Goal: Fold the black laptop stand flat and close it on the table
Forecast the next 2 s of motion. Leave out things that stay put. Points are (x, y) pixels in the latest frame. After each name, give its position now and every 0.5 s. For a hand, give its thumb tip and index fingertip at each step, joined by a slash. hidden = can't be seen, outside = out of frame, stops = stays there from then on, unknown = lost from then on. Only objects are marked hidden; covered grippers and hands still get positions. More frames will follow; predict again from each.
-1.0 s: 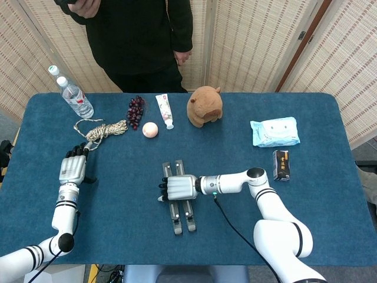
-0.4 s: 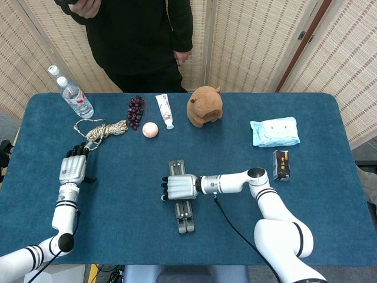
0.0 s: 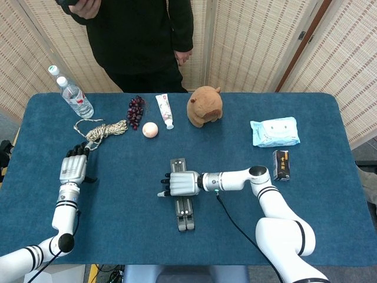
black smartphone: (68, 1) (71, 2) (79, 4) (91, 13) (115, 37)
left robot hand: (97, 179)/(91, 142) (98, 178)/(92, 141) (100, 177)/(97, 139) (100, 182)/(100, 141) (98, 194)/(98, 152)
right robot hand: (181, 191)/(158, 195) (183, 186)/(157, 189) (188, 176)/(163, 172) (208, 172)/(183, 156) (245, 187)/(225, 155)
human hand on the left: (75, 2)/(71, 8) (78, 2)/(72, 8) (72, 1)/(78, 11) (78, 7)/(107, 13) (107, 29)/(129, 32)
human hand on the right: (180, 65)/(184, 61) (181, 64)/(185, 61) (179, 63)/(183, 63) (179, 61)/(183, 63) (185, 53)/(189, 54)

